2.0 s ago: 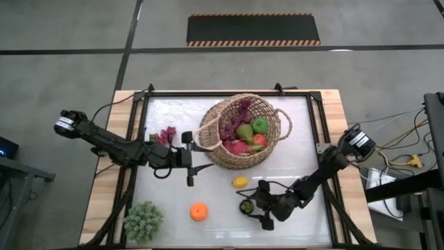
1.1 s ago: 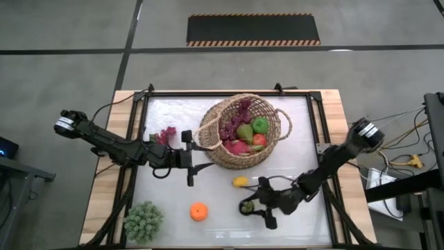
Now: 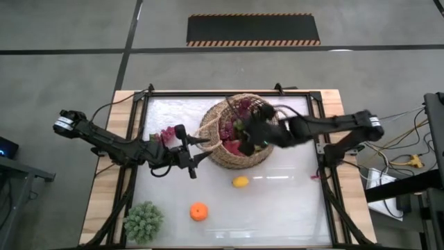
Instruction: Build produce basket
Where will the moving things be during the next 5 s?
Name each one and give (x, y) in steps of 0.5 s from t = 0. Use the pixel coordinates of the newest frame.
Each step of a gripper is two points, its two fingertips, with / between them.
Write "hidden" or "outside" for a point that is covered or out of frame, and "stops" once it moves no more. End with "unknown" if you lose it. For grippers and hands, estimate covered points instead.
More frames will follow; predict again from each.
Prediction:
dark purple mangosteen: (241, 126) (233, 123) (226, 125) (224, 126) (224, 126) (224, 126) (224, 126) (224, 126) (224, 126) (224, 126) (225, 120)
yellow lemon: (240, 182) (240, 182) (240, 182) (240, 182) (240, 182) (240, 182) (240, 182) (239, 181) (240, 182) (238, 183) (236, 169)
robot's right gripper: (238, 130)/(244, 120) (235, 117)/(241, 109) (230, 117)/(238, 108) (231, 123)/(239, 112) (241, 181)/(242, 165) (249, 192)/(250, 178) (242, 191)/(243, 178) (238, 187)/(239, 174) (238, 188)/(239, 177) (239, 185)/(239, 180) (233, 189)/(232, 182)

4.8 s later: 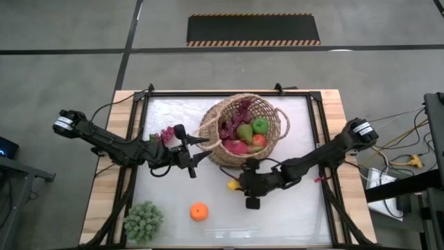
dark purple mangosteen: (224, 124) (226, 114) stops
yellow lemon: (235, 185) (237, 147) (235, 133) (234, 119) (233, 108) stops
robot's left gripper: (210, 140)/(212, 150) (210, 140)/(212, 150) (210, 140)/(212, 150) (210, 140)/(212, 150) (210, 140)/(212, 150) (210, 142)/(212, 152) (206, 172)/(206, 183) (205, 199)/(204, 211) (183, 221)/(183, 224) (187, 211)/(187, 211) (193, 213)/(193, 213)
robot's right gripper: (235, 188)/(236, 182) (237, 150)/(239, 144) (239, 118)/(243, 113) (237, 114)/(246, 106) (237, 148)/(243, 136) (253, 197)/(254, 182) (259, 201)/(260, 188) (251, 216)/(246, 203) (239, 211)/(236, 194) (218, 219)/(217, 200) (206, 221)/(205, 204)

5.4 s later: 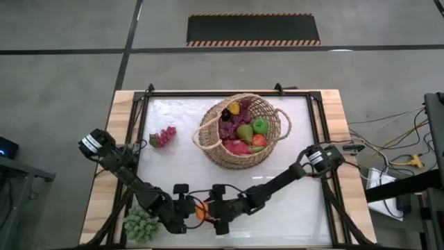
orange: (203, 211) (205, 211) (220, 187) (235, 138) hidden hidden hidden (230, 116) stops
robot's left gripper: (195, 211)/(195, 211) (195, 212)/(195, 213) (200, 206)/(200, 206) (205, 197)/(205, 197) (203, 191)/(203, 191) (201, 189)/(201, 189) (201, 189)/(201, 189) (201, 188)/(201, 188) (202, 188)/(202, 188) (203, 179)/(203, 179) (184, 161)/(184, 161)
robot's right gripper: (204, 218)/(203, 201) (206, 217)/(205, 205) (223, 204)/(222, 190) (234, 142)/(240, 130) (235, 116)/(243, 108) (228, 118)/(236, 109) (228, 117)/(238, 106) (229, 143)/(237, 128) (242, 185)/(243, 167) (250, 188)/(248, 170) (262, 185)/(259, 167)

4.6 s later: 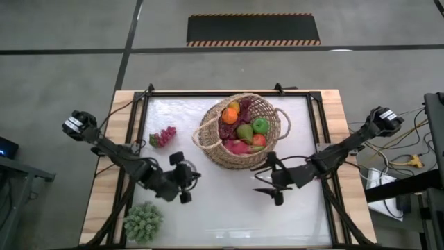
bunch of red grapes: (163, 137) (163, 137) hidden hidden hidden (163, 137) hidden hidden (179, 98) (208, 111) (238, 117)
robot's left gripper: (201, 176)/(201, 176) (179, 156)/(179, 156) (171, 142)/(172, 144) (156, 138)/(161, 146) (158, 128)/(163, 135) (162, 132)/(167, 138) (163, 136)/(166, 139) (168, 134)/(168, 134) (170, 110)/(170, 110) (201, 103)/(201, 103) (240, 124)/(240, 124)
robot's right gripper: (253, 189)/(250, 172) (263, 184)/(260, 166) (265, 183)/(262, 165) (265, 183)/(262, 165) (265, 183)/(262, 165) (265, 183)/(262, 165) (265, 183)/(262, 165) (265, 183)/(262, 165) (266, 183)/(263, 165) (271, 185)/(266, 167) (281, 193)/(273, 176)

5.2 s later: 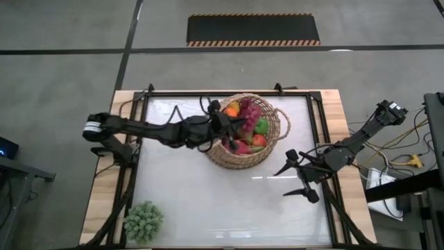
bunch of red grapes: (248, 118) (252, 116) (259, 125) (263, 132) stops
robot's left gripper: (246, 118)/(246, 118) (251, 116)/(251, 116) (252, 112)/(256, 117) (246, 157)/(245, 166) (202, 163)/(202, 166) (176, 143)/(176, 143) (169, 141)/(169, 141) (170, 142)/(170, 142) stops
robot's right gripper: (283, 195)/(274, 178) (283, 195)/(274, 177) (283, 195)/(275, 177) (281, 195)/(273, 177) (265, 178)/(261, 159) (268, 154)/(266, 134) (286, 146)/(286, 127) (300, 146)/(302, 127) (289, 135)/(293, 119) stops

